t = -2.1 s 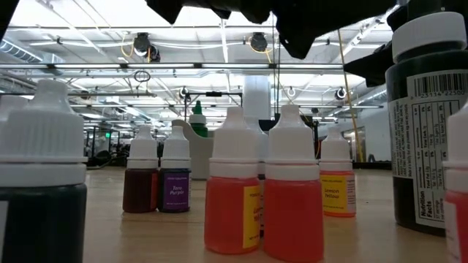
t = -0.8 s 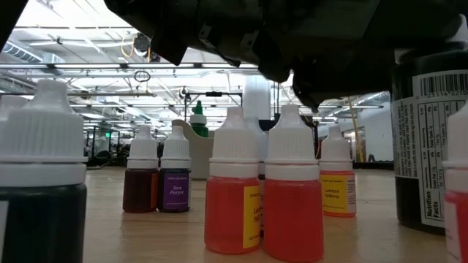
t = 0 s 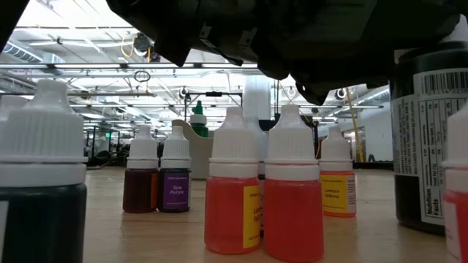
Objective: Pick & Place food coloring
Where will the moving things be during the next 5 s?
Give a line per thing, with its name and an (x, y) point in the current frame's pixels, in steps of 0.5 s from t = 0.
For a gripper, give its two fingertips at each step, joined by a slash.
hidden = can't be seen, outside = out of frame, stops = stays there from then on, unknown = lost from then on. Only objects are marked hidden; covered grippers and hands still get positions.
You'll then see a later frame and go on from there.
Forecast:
large black food coloring bottle: (436, 117) (320, 27) (283, 31) (265, 60) (248, 88) (233, 85) (224, 83) (233, 88) (228, 99) (226, 113) (225, 122)
robot's left gripper: (435, 54)/(439, 31) outside (281, 33)/(283, 27) (260, 78)/(263, 74) (250, 77)/(254, 73) (231, 70)/(239, 65) (223, 68)/(232, 63) (235, 60)/(247, 58) (227, 78)/(240, 77) (227, 91)/(239, 90) (227, 101)/(239, 100)
robot's right gripper: (345, 67)/(345, 67) (346, 70)/(346, 70) (346, 71)/(346, 71) (347, 75)/(347, 75) stops

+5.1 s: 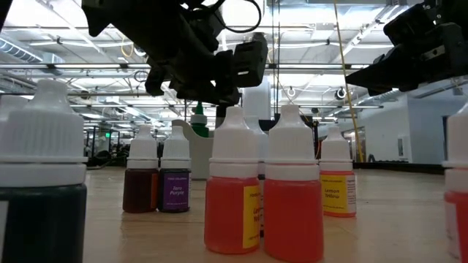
large black food coloring bottle: (225, 123) (220, 132) (226, 132) (233, 132) hidden hidden hidden hidden hidden hidden hidden
robot's left gripper: (226, 102)/(239, 101) (220, 110)/(233, 110) (219, 120)/(235, 120) (226, 116)/(248, 115) (236, 98)/(258, 96) (210, 36)/(219, 36) (177, 59)/(177, 59) (182, 59)/(182, 59) (207, 73)/(207, 73) (188, 99)/(188, 99) (185, 101)/(185, 100)
robot's right gripper: (347, 75)/(347, 75) (347, 75)/(347, 75) (347, 75)/(347, 75) (347, 75)/(347, 75) (347, 75)/(347, 75) (347, 75)/(347, 75) (344, 69)/(344, 69) (314, 51)/(314, 51) (294, 83)/(294, 83) (267, 107)/(267, 107) (237, 121)/(234, 122)

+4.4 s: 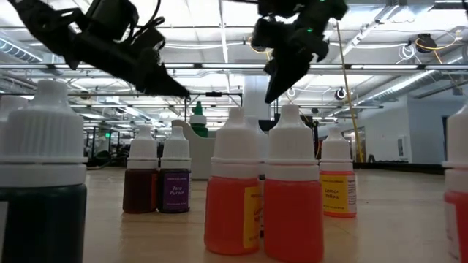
large black food coloring bottle: hidden hidden hidden hidden hidden hidden (248, 122) (243, 98) (237, 69) (230, 39) (221, 41)
robot's left gripper: (190, 96)/(191, 96) (185, 101)/(186, 100) (185, 99)/(185, 98) (185, 99)/(185, 98) (185, 98)/(185, 97) (185, 98)/(185, 97) (185, 98)/(185, 97) (189, 85)/(189, 84) (182, 25)/(180, 22) (180, 35)/(169, 16) (214, 65)/(202, 30)
robot's right gripper: (269, 102)/(269, 102) (237, 121)/(235, 122) (243, 139)/(238, 138) (248, 155)/(244, 152) (251, 163)/(245, 160) (251, 168)/(248, 166) (248, 156)/(245, 154) (245, 112)/(243, 110) (252, 72)/(248, 65) (238, 43)/(229, 28) (236, 67)/(227, 55)

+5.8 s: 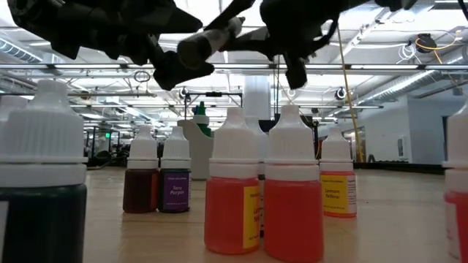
large black food coloring bottle: (207, 42) (206, 36) (207, 33) (208, 31) (206, 33) (204, 32) (201, 25) (200, 22) (199, 23) (211, 37) (225, 54)
robot's left gripper: (216, 68)/(202, 27) (216, 63)/(204, 32) (213, 59)/(208, 47) (215, 57)/(211, 47) (214, 62)/(211, 55) (211, 51)/(209, 49) (211, 44)/(208, 43) (212, 41)/(209, 39) (211, 44)/(208, 43) (211, 47)/(208, 45) (209, 62)/(205, 62)
robot's right gripper: (213, 42)/(206, 28) (206, 43)/(199, 28) (208, 47)/(201, 32) (209, 33)/(201, 5) outside outside outside outside/(221, 3) outside/(201, 6) outside (214, 8)/(215, 15)

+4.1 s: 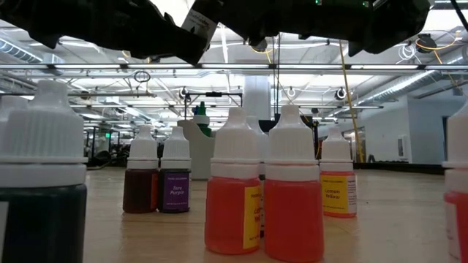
large black food coloring bottle: (199, 23) (214, 40) (228, 57) (243, 75) (240, 81) (234, 99) (228, 120) (225, 131) stops
robot's left gripper: (211, 45)/(208, 44) (211, 47)/(208, 45) (207, 67)/(205, 69) (192, 78)/(200, 89) (191, 77)/(192, 84) (181, 41)/(181, 41) (181, 44)/(181, 44) stops
robot's right gripper: outside/(201, 6) outside (219, 11)/(219, 19) (233, 56)/(237, 60) (231, 62)/(235, 66) (222, 84)/(225, 88) (221, 100)/(225, 103) (217, 114)/(221, 116) stops

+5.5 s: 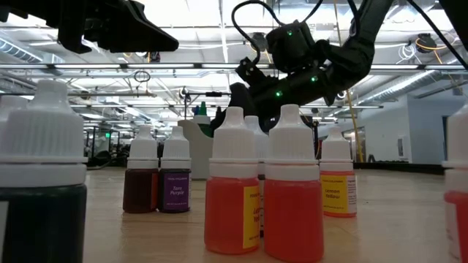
robot's left gripper: (181, 46)/(180, 46) (181, 46)/(180, 47) (181, 46)/(180, 46) (179, 51)/(178, 51) (175, 76)/(175, 76) (184, 100)/(183, 100) (178, 98)/(177, 98) (177, 98)/(177, 98) (176, 98)/(176, 98) (176, 98)/(175, 98) (186, 139)/(186, 139)
robot's right gripper: (210, 127)/(216, 128) (210, 128)/(216, 130) (208, 126)/(217, 129) (212, 98)/(220, 101) (244, 81)/(251, 83) (273, 86)/(275, 87) (279, 97)/(279, 97) (280, 100)/(280, 100) (281, 100)/(281, 100) (281, 102)/(281, 102) (287, 112)/(287, 112)

